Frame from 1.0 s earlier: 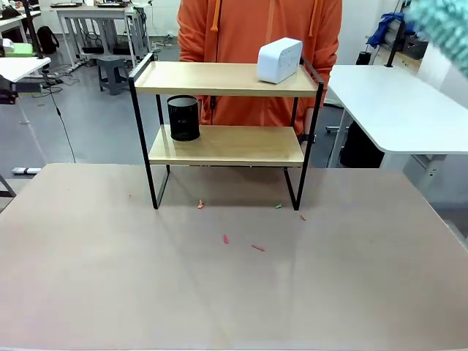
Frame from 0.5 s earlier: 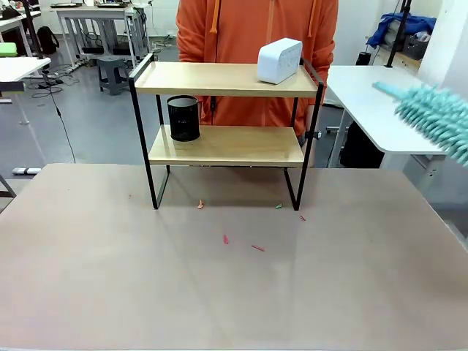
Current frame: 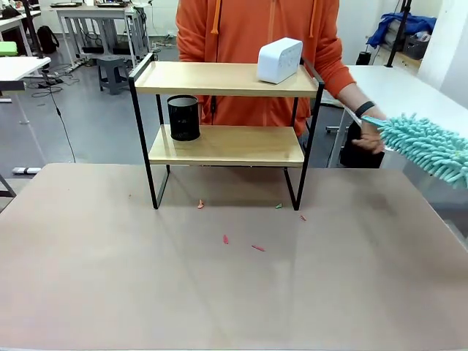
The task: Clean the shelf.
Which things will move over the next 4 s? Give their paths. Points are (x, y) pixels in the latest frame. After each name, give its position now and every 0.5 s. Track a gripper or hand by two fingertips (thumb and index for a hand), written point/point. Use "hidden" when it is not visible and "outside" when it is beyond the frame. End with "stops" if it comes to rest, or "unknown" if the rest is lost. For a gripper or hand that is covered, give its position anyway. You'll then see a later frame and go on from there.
teal microfiber duster: (426, 146) (425, 139) (422, 139) (406, 122) (353, 42) (276, 34) (265, 34) (265, 31) (260, 31)
hand on the right: (352, 142)/(366, 154) (381, 122)/(392, 115) (378, 122)/(389, 116) (365, 117)/(375, 114) (327, 94)/(322, 104) (284, 80)/(277, 88) (272, 76)/(264, 84) (271, 74)/(264, 82) (267, 74)/(260, 82)
robot's left gripper: (15, 49)/(25, 84) (15, 49)/(25, 84) (15, 49)/(25, 84) (15, 49)/(25, 84) (29, 61)/(48, 104) (77, 110)/(86, 152) (75, 107)/(85, 149) stops
robot's right gripper: (452, 167)/(454, 159) (459, 161)/(461, 153) (458, 170)/(465, 145) (461, 178)/outside (448, 167)/(464, 121) (366, 150)/(378, 104) (390, 146)/(405, 99) stops

